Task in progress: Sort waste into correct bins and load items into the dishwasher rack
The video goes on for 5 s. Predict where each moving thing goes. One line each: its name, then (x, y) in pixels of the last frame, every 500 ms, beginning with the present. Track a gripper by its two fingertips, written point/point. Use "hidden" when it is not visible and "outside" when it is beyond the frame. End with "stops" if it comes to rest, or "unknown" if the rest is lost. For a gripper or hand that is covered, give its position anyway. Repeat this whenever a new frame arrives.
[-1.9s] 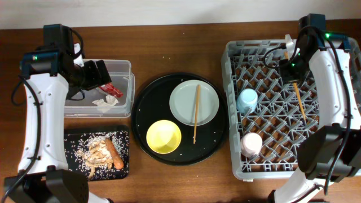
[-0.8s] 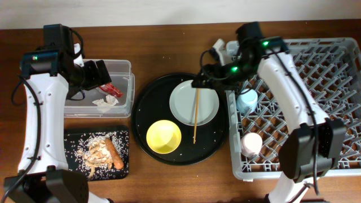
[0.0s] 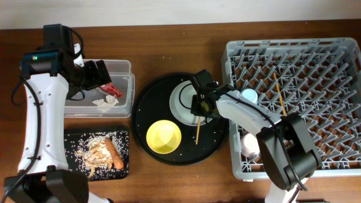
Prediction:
wooden chopstick: (200, 114) (202, 116) (214, 114) (265, 93) (293, 81) (287, 85) (285, 91) (283, 96) stops
yellow bowl: (164, 136) (164, 136) (164, 136) (164, 136) (164, 136) (164, 136) (164, 136) (165, 134) (171, 125) (176, 115) (191, 100)
robot's right gripper: (198, 110)/(205, 111) (201, 112)/(204, 112) (204, 109)/(204, 109) (269, 78)/(269, 78) (292, 76)/(292, 76) (281, 80)/(290, 80) (225, 91)/(233, 91) (153, 143)/(160, 135) (154, 152)/(161, 144) (154, 144)/(154, 144) (185, 95)/(186, 95)

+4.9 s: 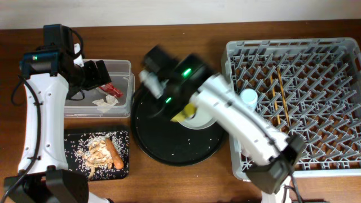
yellow bowl: (181, 107) (233, 72) (269, 47) (248, 57) (255, 61) (265, 66) (269, 65) (269, 70) (264, 80) stops
robot's right gripper: (164, 114)/(164, 114) (272, 50)/(272, 50) (263, 52)/(263, 52) (244, 61)/(244, 61) (252, 66)/(253, 66) (271, 74)/(274, 76) (275, 53)/(275, 53) (273, 58)/(274, 58) (253, 71)/(255, 72) (191, 96)/(214, 93) (169, 115)/(175, 112)

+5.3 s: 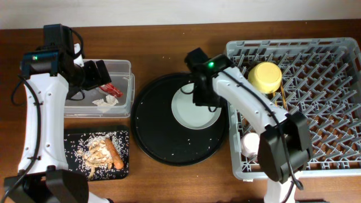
pale grey plate: (196, 106) (196, 106) (191, 104) (187, 105) (186, 105) (193, 98) (218, 76) hidden (315, 61) (314, 66) (314, 68)
robot's right gripper: (203, 104)/(214, 105) (213, 113)/(223, 115) (198, 123)/(208, 124) (204, 113)/(218, 114) (201, 104)/(213, 105) (208, 104)/(208, 104) (273, 53)/(273, 53) outside (342, 33)/(342, 33) (331, 46)/(331, 46) (338, 46)/(338, 46)

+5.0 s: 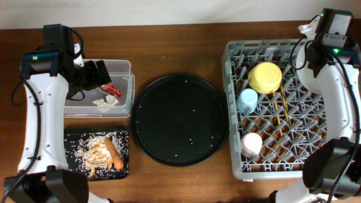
pale grey plate: (314, 67) (314, 85) (314, 106) stops
robot's right gripper: (339, 45)/(339, 45) (321, 53)/(331, 46) (297, 76)/(324, 81) (283, 67)/(305, 77) (281, 68)/(303, 78) (291, 63)/(318, 70) (271, 133)/(311, 109) (244, 131)/(276, 112) (240, 127)/(268, 117) (252, 123)/(280, 122) (252, 123)/(281, 122)

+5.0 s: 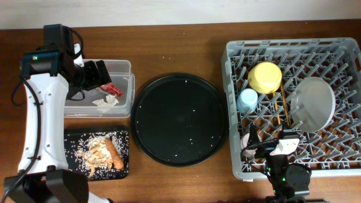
robot's left gripper: (79, 90)/(107, 79) (75, 90)/(105, 78) (65, 141)/(100, 129) (70, 126)/(100, 115) (76, 129)/(104, 119) (84, 132)/(112, 125) (87, 130)/(118, 127) stops

